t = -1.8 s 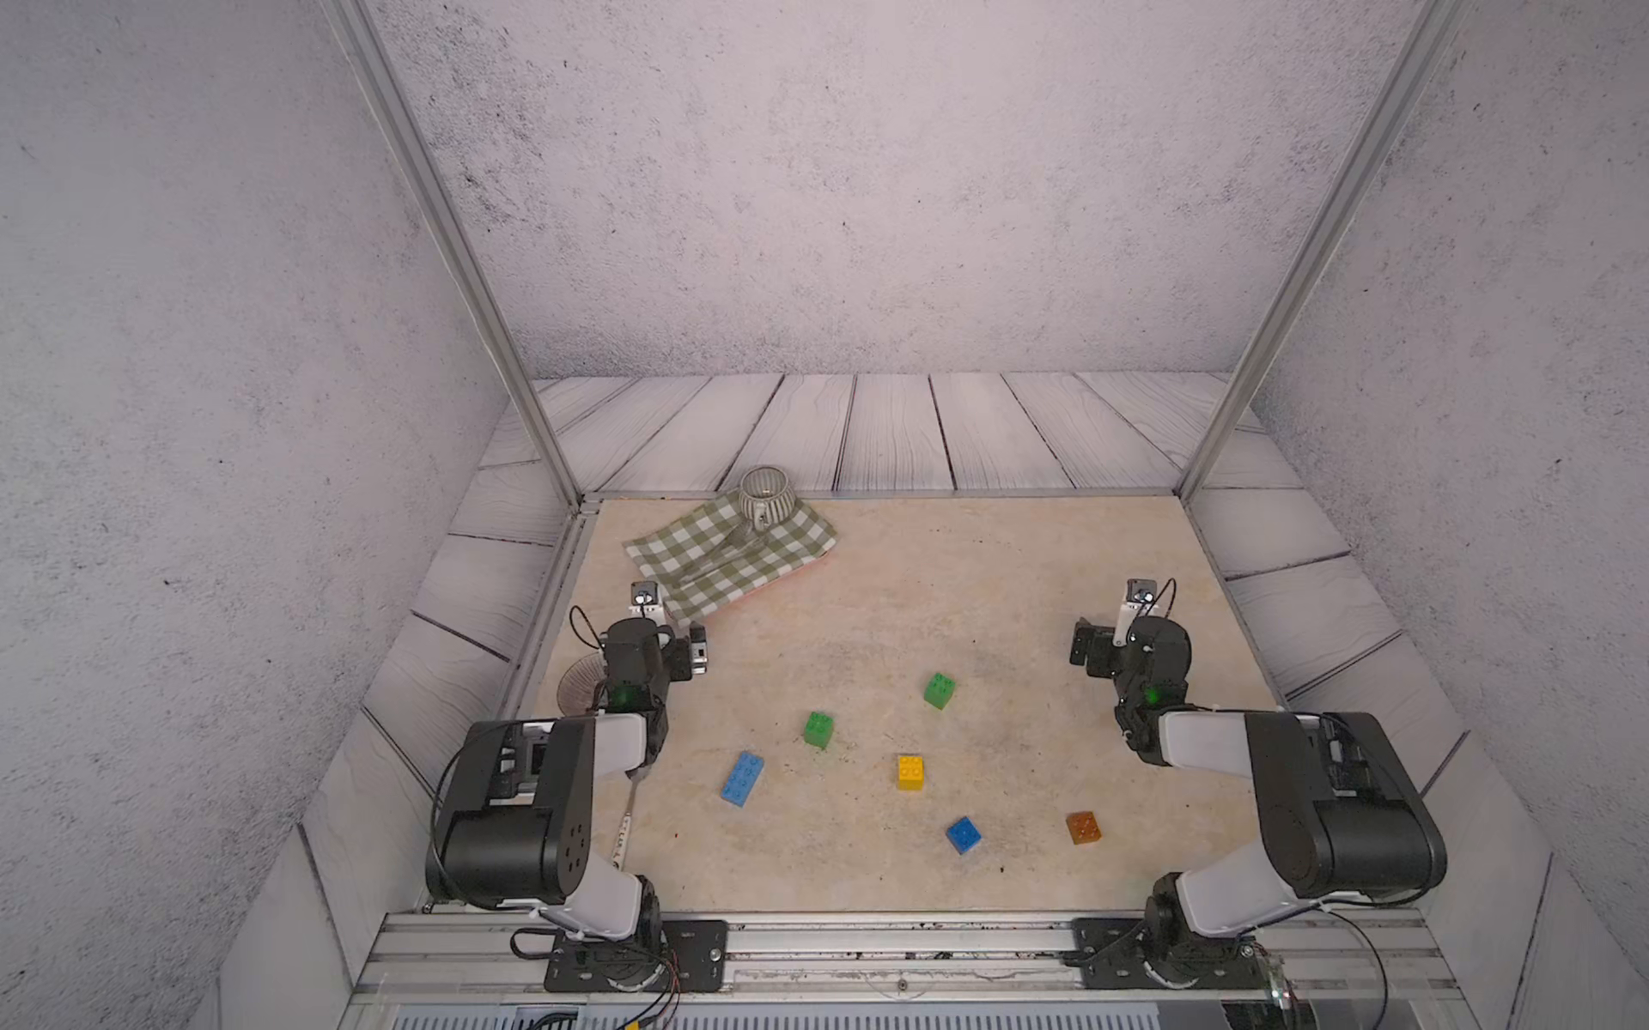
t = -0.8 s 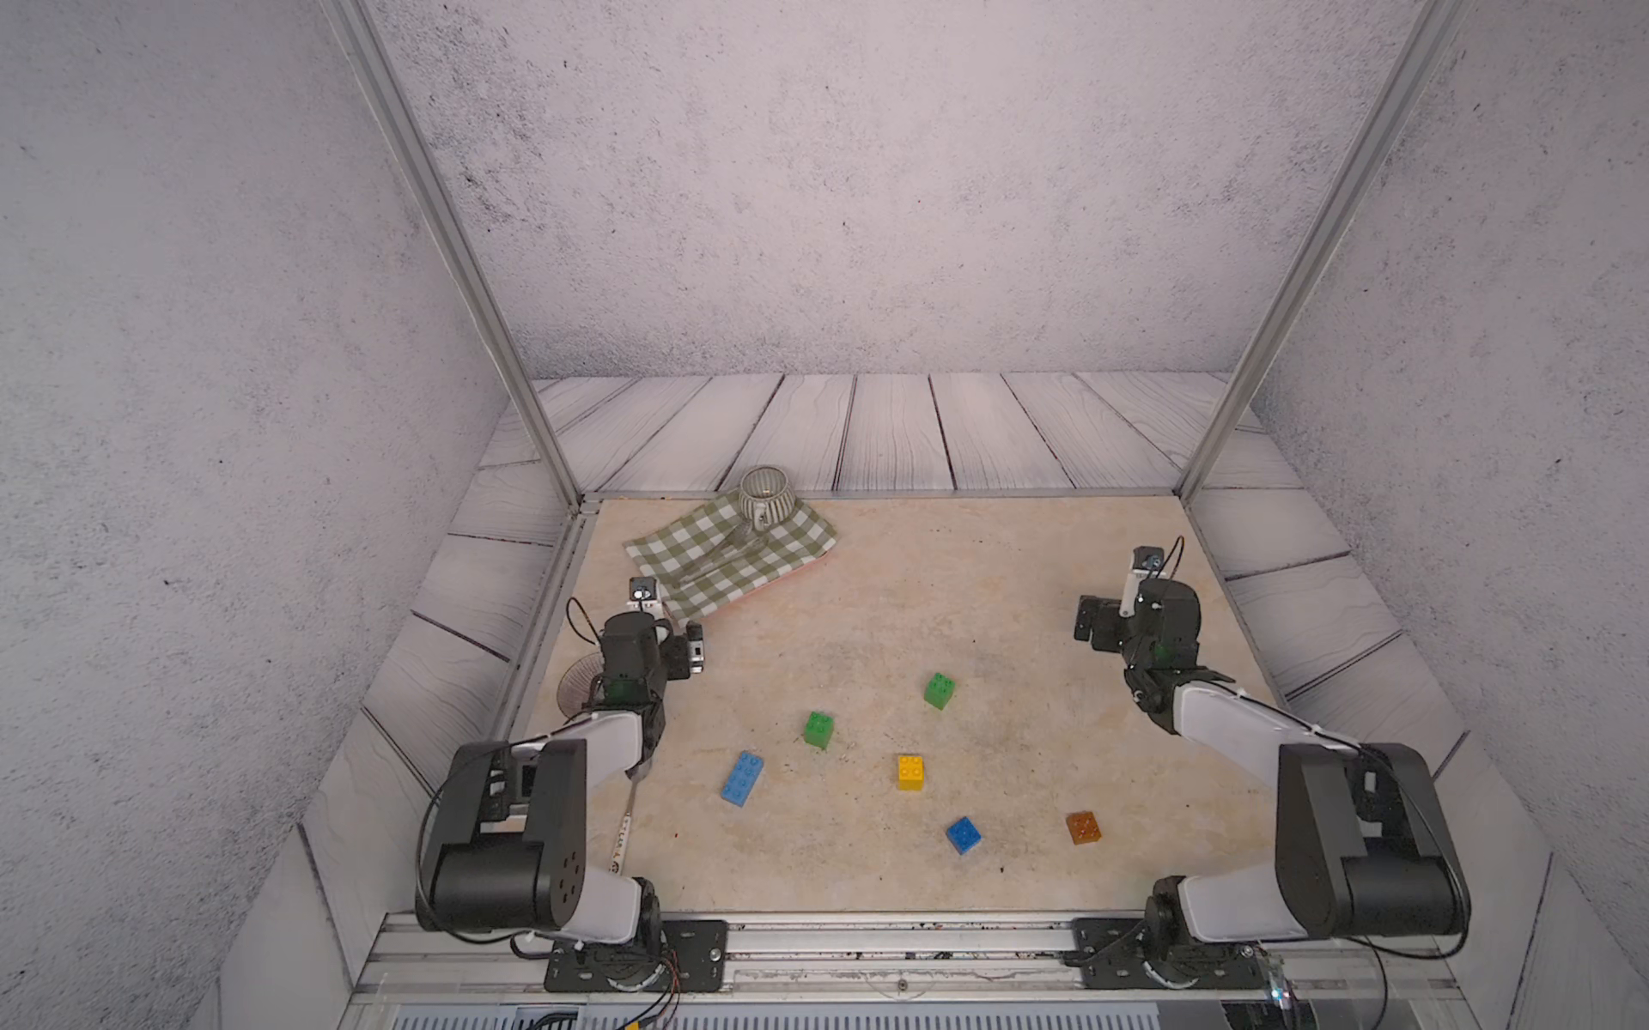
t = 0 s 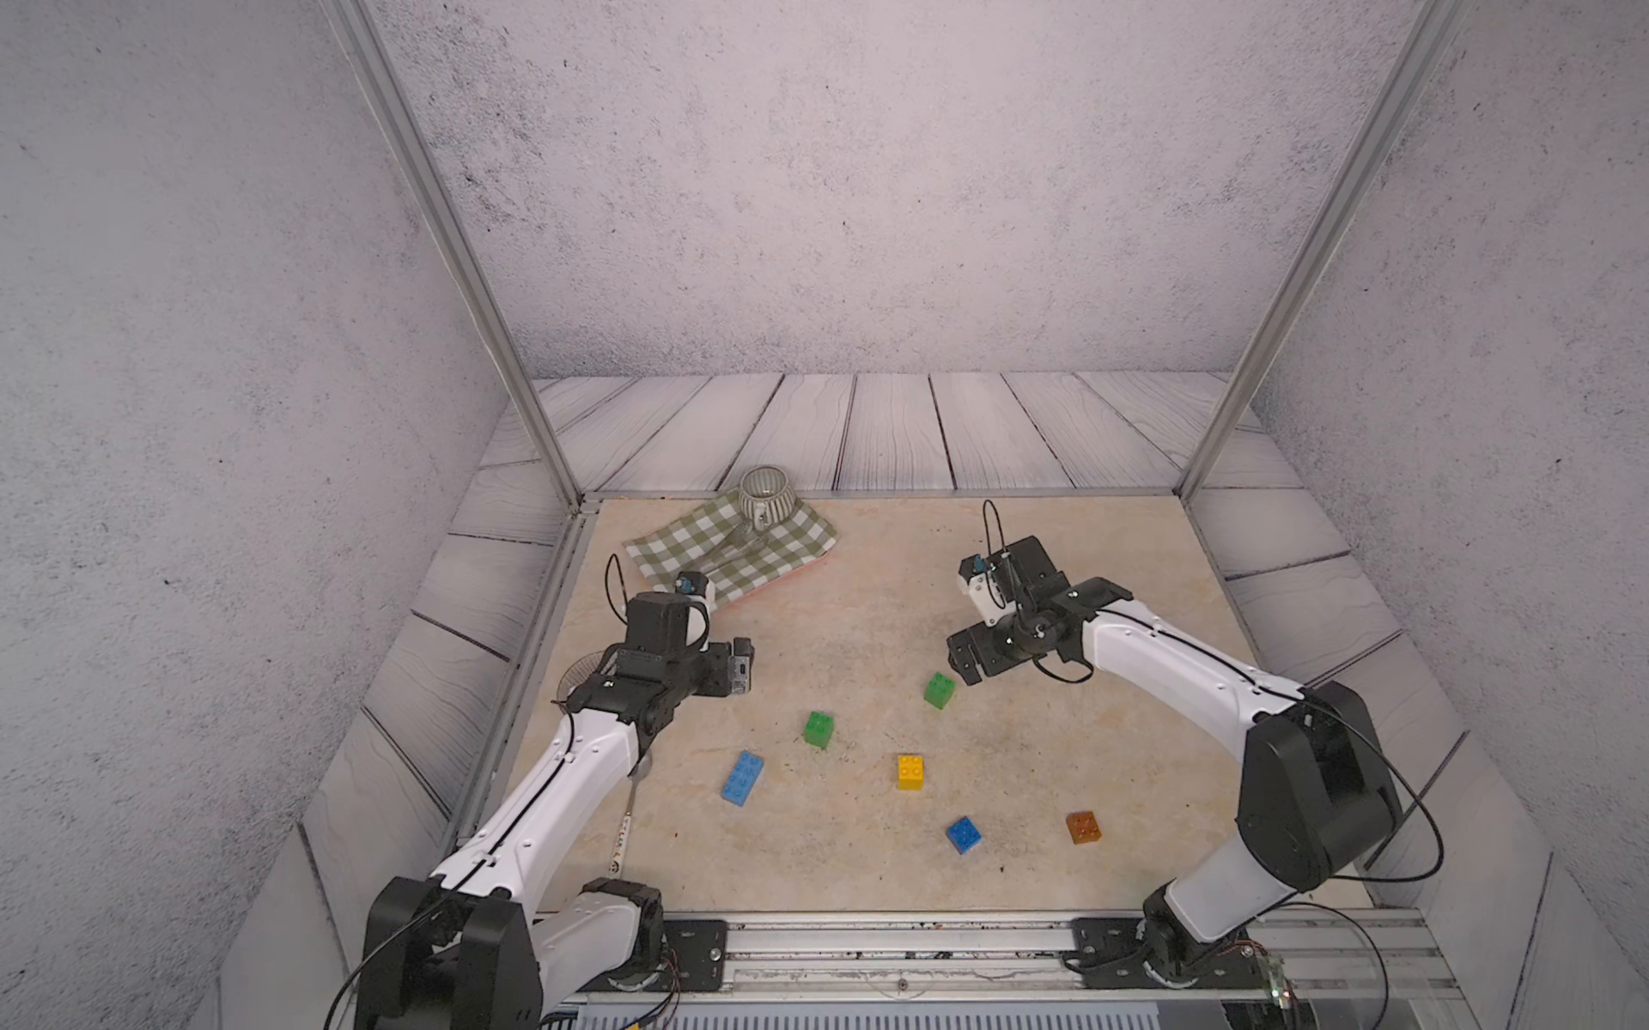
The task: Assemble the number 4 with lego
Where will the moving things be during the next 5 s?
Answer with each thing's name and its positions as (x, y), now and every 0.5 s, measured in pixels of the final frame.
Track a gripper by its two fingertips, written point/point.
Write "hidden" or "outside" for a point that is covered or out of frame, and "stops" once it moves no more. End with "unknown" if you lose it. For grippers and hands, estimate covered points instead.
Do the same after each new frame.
robot's left gripper: (692, 650)/(752, 653) (699, 654)/(759, 658) (701, 654)/(761, 658) (700, 654)/(760, 658) (698, 653)/(760, 657) (692, 654)/(756, 656) (688, 654)/(754, 656) (703, 663)/(769, 668) (714, 680)/(778, 688) stops
robot's right gripper: (952, 662)/(1006, 638) (928, 687)/(967, 655) (928, 699)/(956, 673) (927, 698)/(942, 685) (916, 703)/(937, 698) (919, 701)/(940, 700) (916, 704)/(951, 702) (946, 733)/(990, 728) (963, 833)/(1004, 812) (947, 846)/(981, 822) (947, 842)/(972, 825)

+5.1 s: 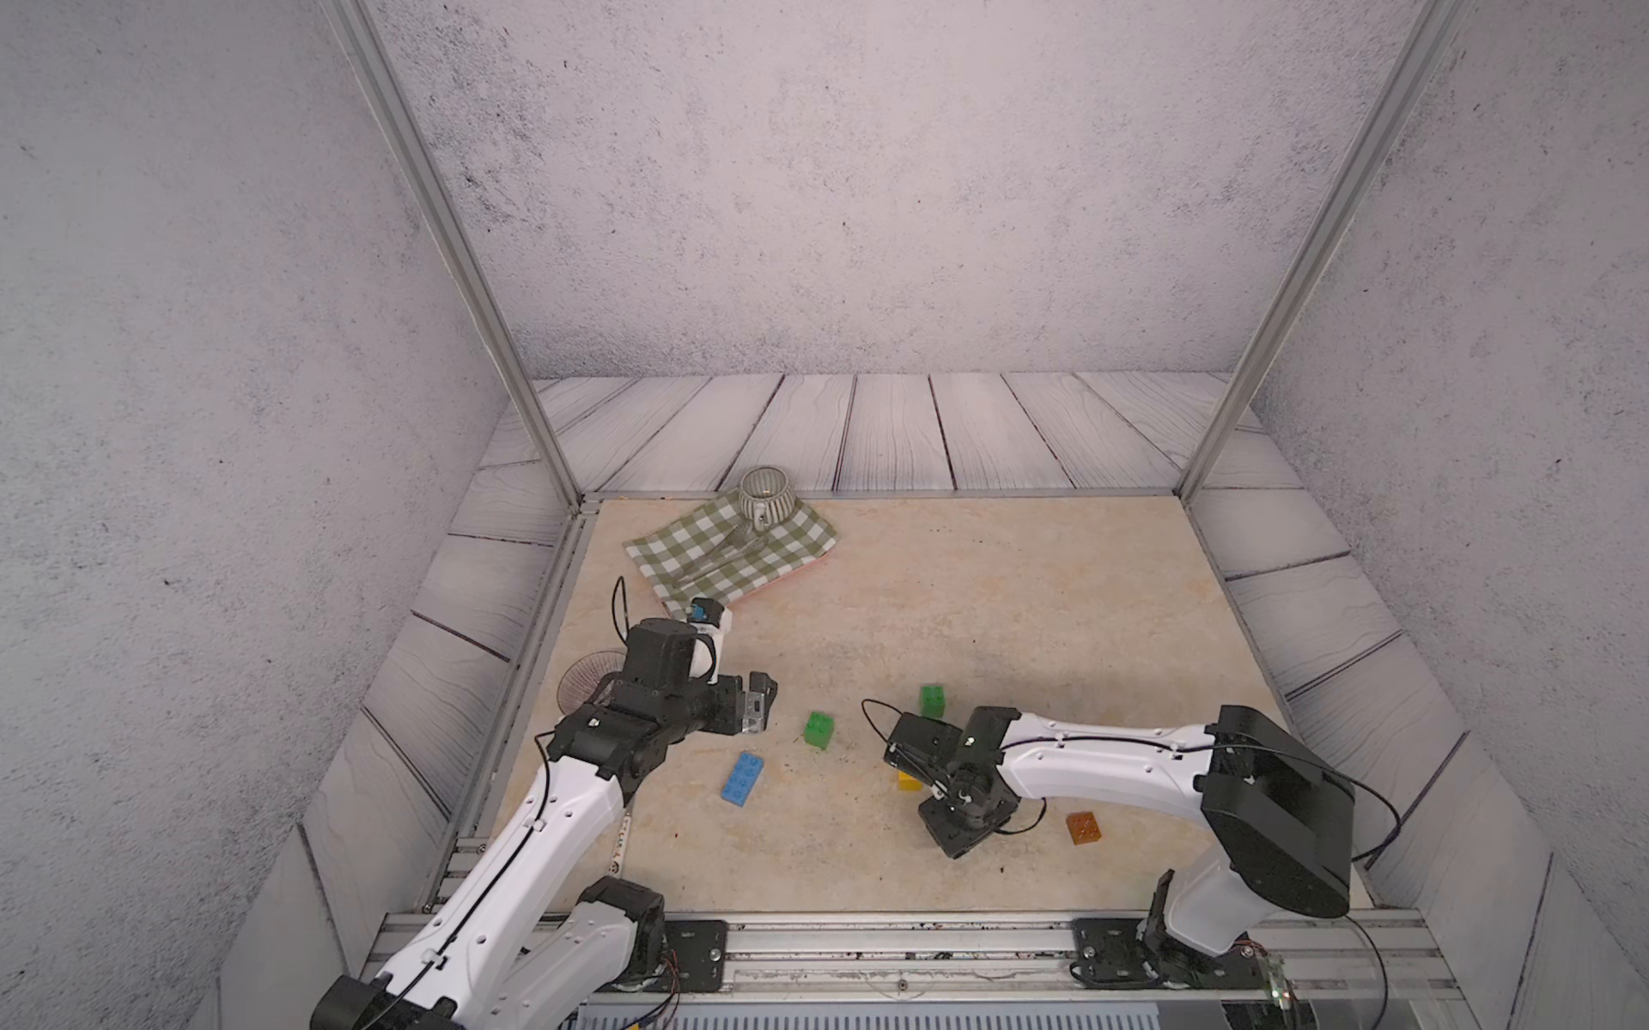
robot's left gripper: (710, 681)/(775, 688) (708, 681)/(773, 688) (719, 683)/(782, 690) (747, 666)/(806, 677) stops
robot's right gripper: (947, 842)/(971, 825) (957, 836)/(977, 824) (956, 755)/(979, 749) (948, 706)/(969, 703) (938, 688)/(959, 685) stops

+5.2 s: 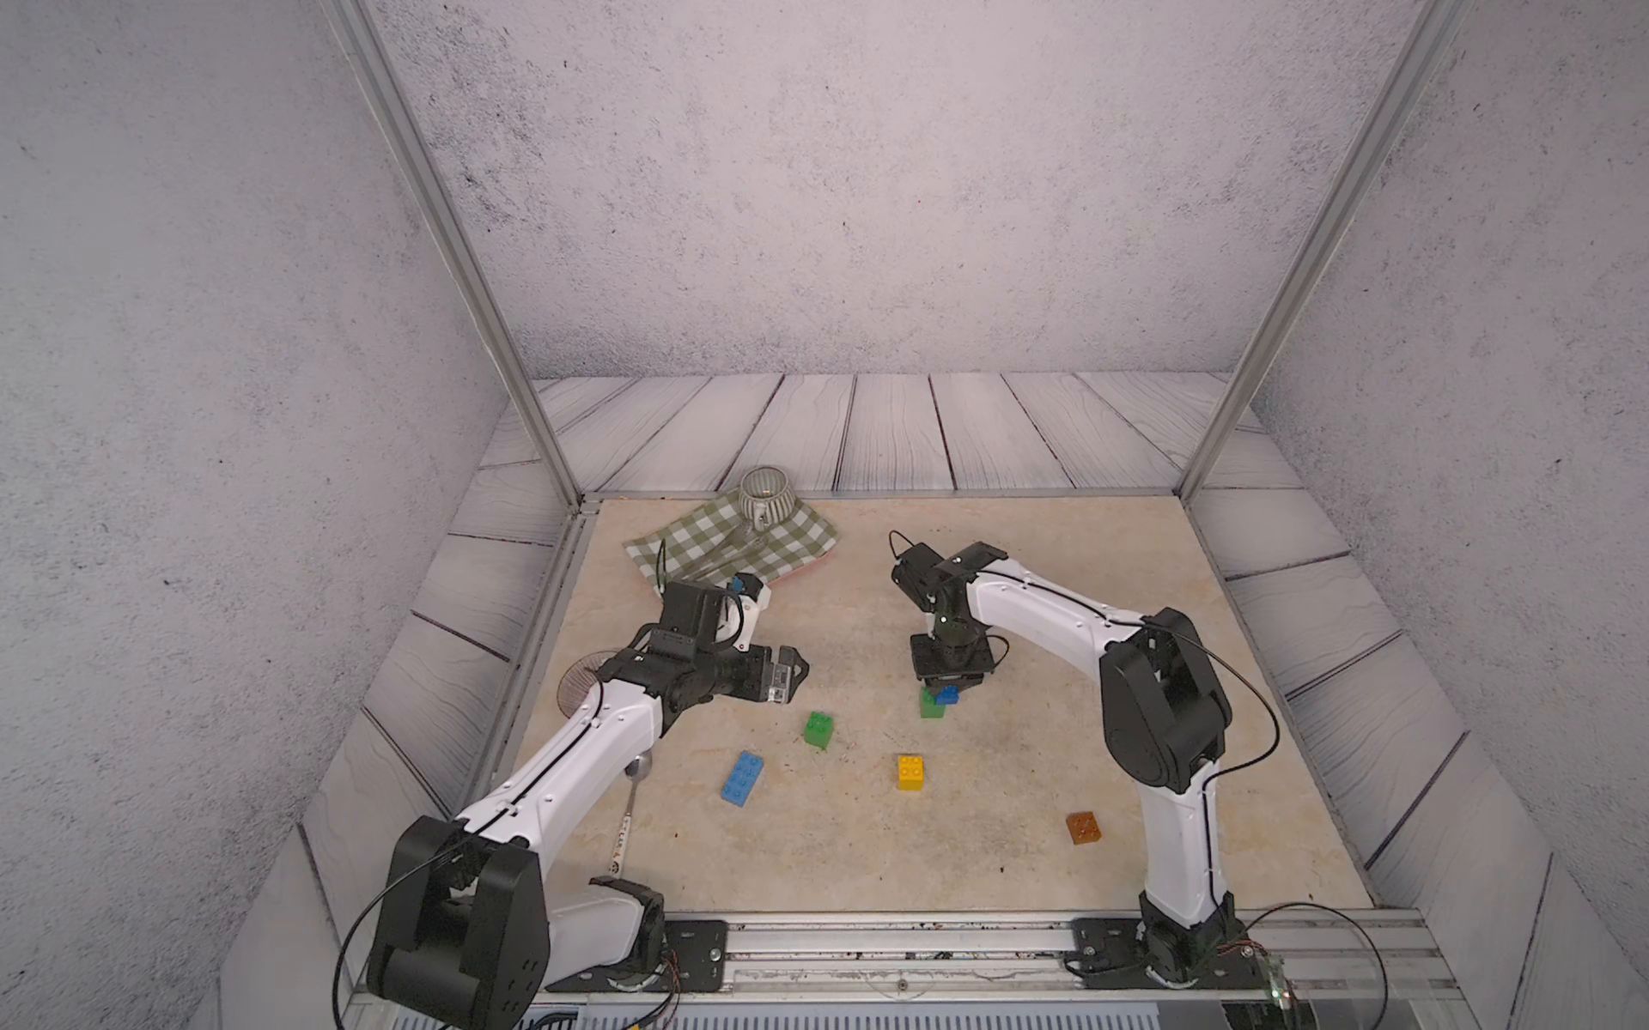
robot's left gripper: (749, 658)/(806, 669) (749, 658)/(806, 669) (748, 658)/(805, 668) (746, 658)/(803, 667) (743, 655)/(801, 664) (742, 654)/(800, 663) (735, 654)/(794, 661) (726, 734)/(784, 728) (722, 776)/(780, 766) (745, 776)/(801, 769) (730, 793)/(784, 794)
robot's right gripper: (932, 698)/(953, 696) (932, 700)/(953, 699) (930, 699)/(951, 697) (930, 693)/(951, 692) (928, 693)/(952, 691) (925, 696)/(959, 693) (922, 693)/(962, 690) (942, 691)/(989, 688) (971, 724)/(1025, 722) (981, 731)/(1039, 731) (994, 751)/(1054, 753)

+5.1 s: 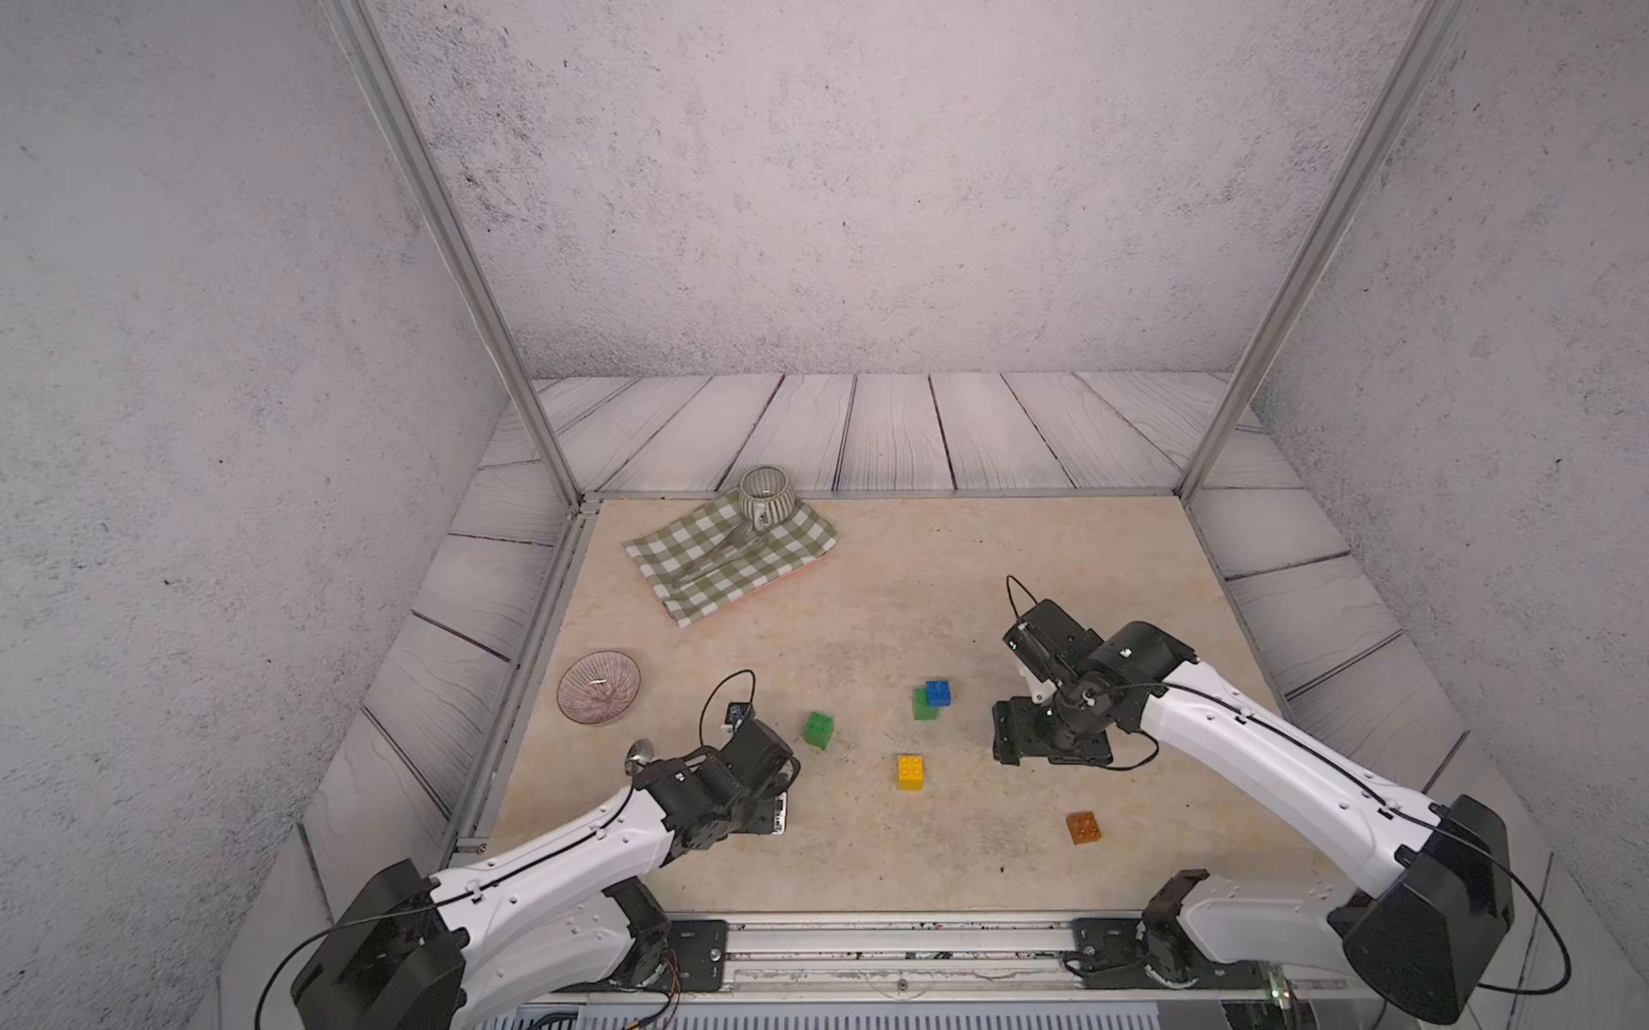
light blue long lego brick: hidden hidden hidden hidden (845, 685) (870, 684) (895, 683) (903, 686) stops
robot's left gripper: (725, 797)/(778, 799) (733, 800)/(773, 803) (740, 800)/(768, 803) (740, 796)/(764, 798) (800, 720)/(822, 731) (846, 690)/(860, 710) (873, 685)/(879, 706) (882, 677)/(885, 699) (885, 683)/(887, 704) stops
robot's right gripper: (996, 754)/(1057, 756) (995, 753)/(1057, 755) (992, 750)/(1055, 752) (989, 750)/(1052, 753) (974, 752)/(1034, 759) (966, 746)/(1024, 761) (942, 723)/(992, 746) (941, 710)/(981, 734) (937, 694)/(973, 719) stops

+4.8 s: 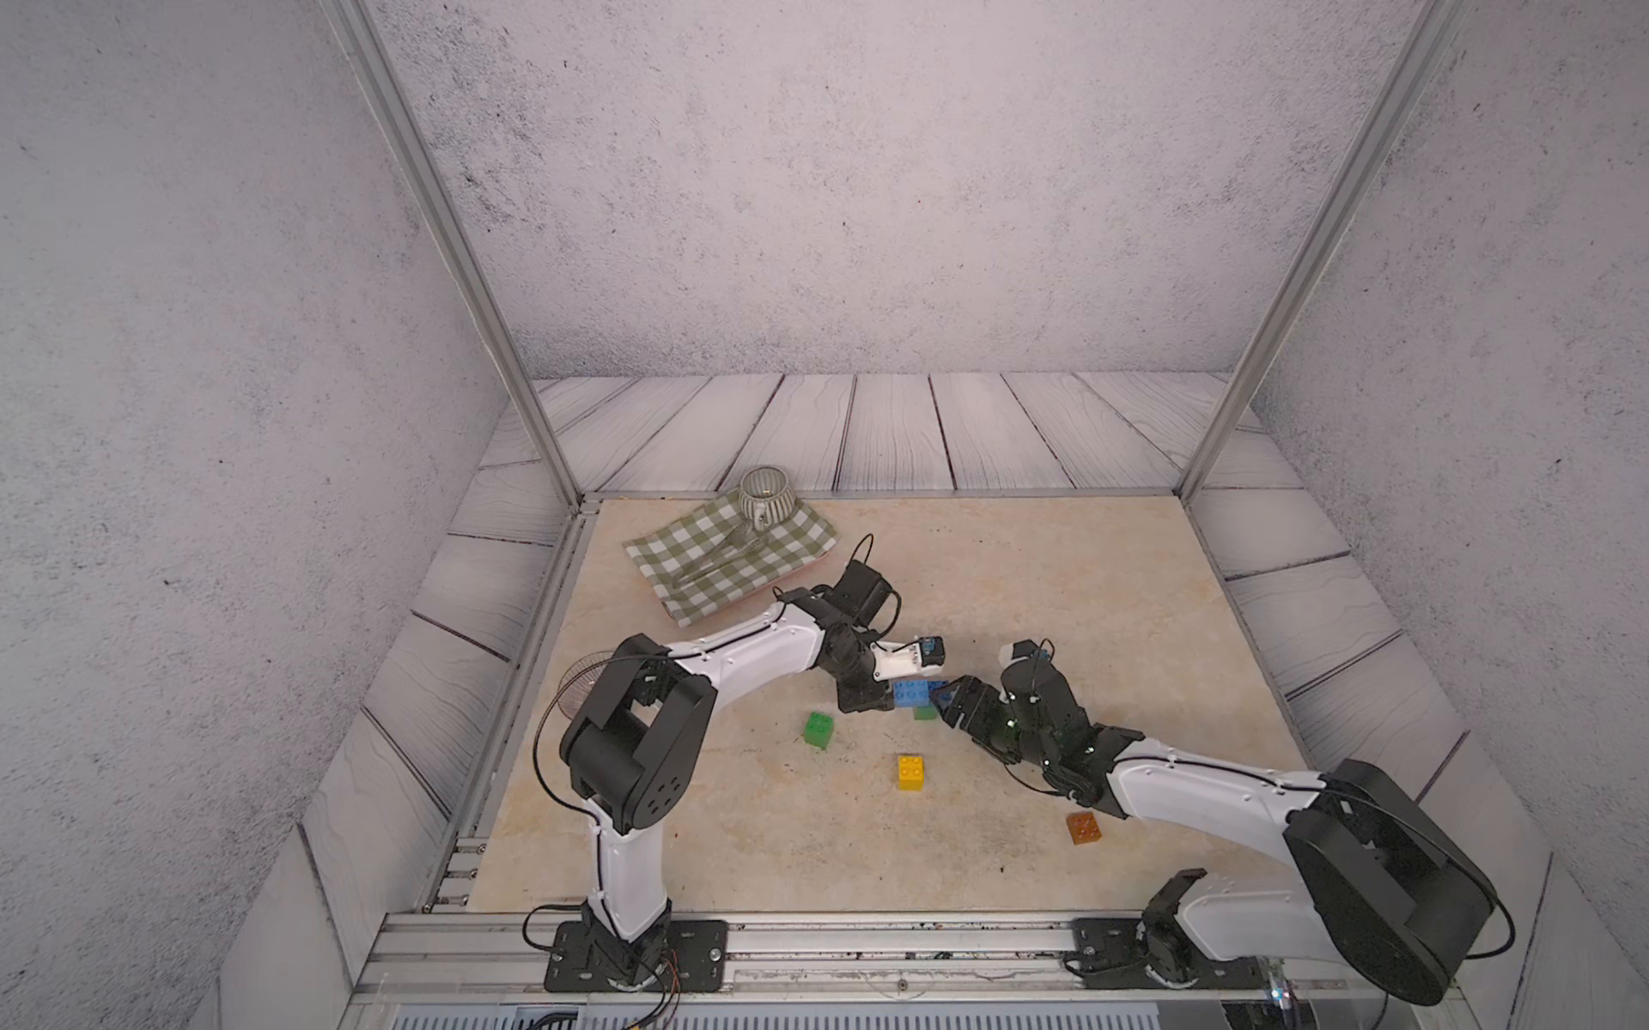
robot's left gripper: (888, 687)/(891, 707) (888, 687)/(891, 708) (888, 687)/(890, 707) (889, 687)/(891, 707) (890, 687)/(893, 707) (893, 687)/(895, 707) (893, 687)/(896, 707) (892, 685)/(895, 706) (890, 675)/(897, 704) (890, 659)/(900, 698) (888, 652)/(899, 695)

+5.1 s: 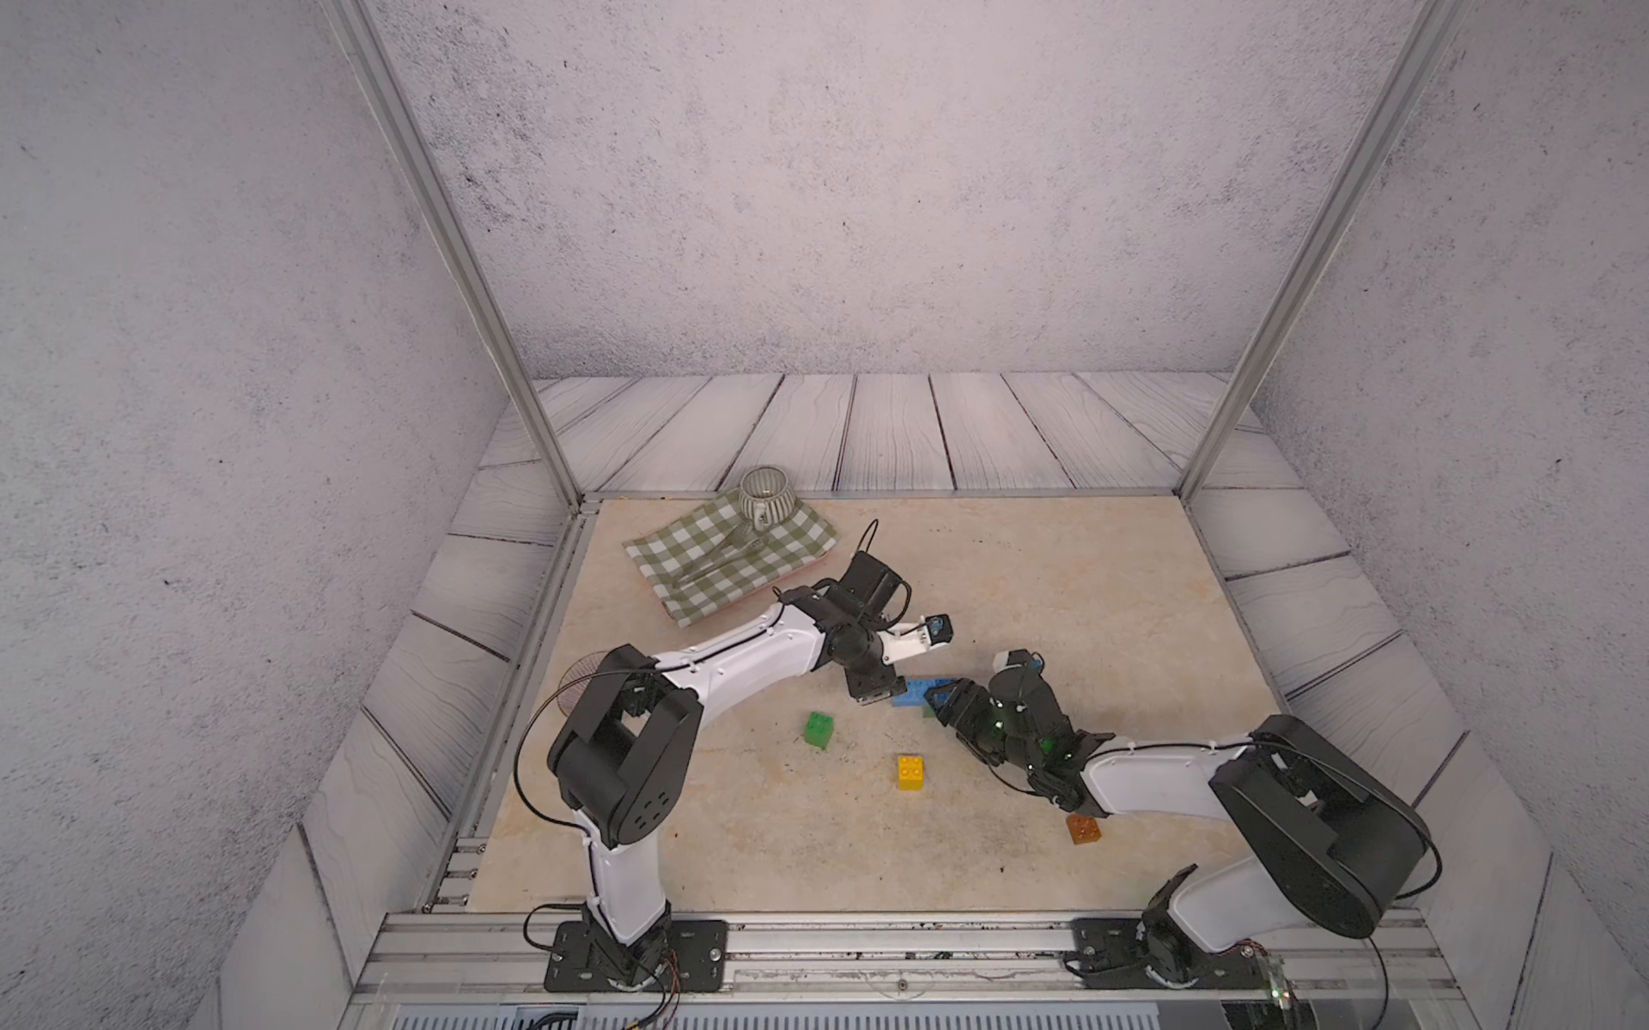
orange-brown square lego brick: (1082, 827) (1082, 827) (1082, 827) (1082, 827) (1082, 827) (1079, 827) (1072, 827) (1069, 825) (1069, 823) (1062, 817) (1051, 811)
robot's left gripper: (889, 649)/(900, 692) (887, 648)/(898, 691) (861, 634)/(886, 677) (816, 675)/(857, 717) (795, 698)/(842, 739) stops
robot's right gripper: (929, 693)/(954, 718) (931, 693)/(959, 717) (968, 705)/(1011, 725) (1045, 794)/(1113, 809) (1042, 801)/(1109, 818) (1031, 812)/(1093, 827) (1044, 819)/(1090, 828) (1049, 823)/(1095, 832) (1047, 813)/(1086, 822) (1035, 803)/(1075, 816) (1029, 788)/(1070, 801)

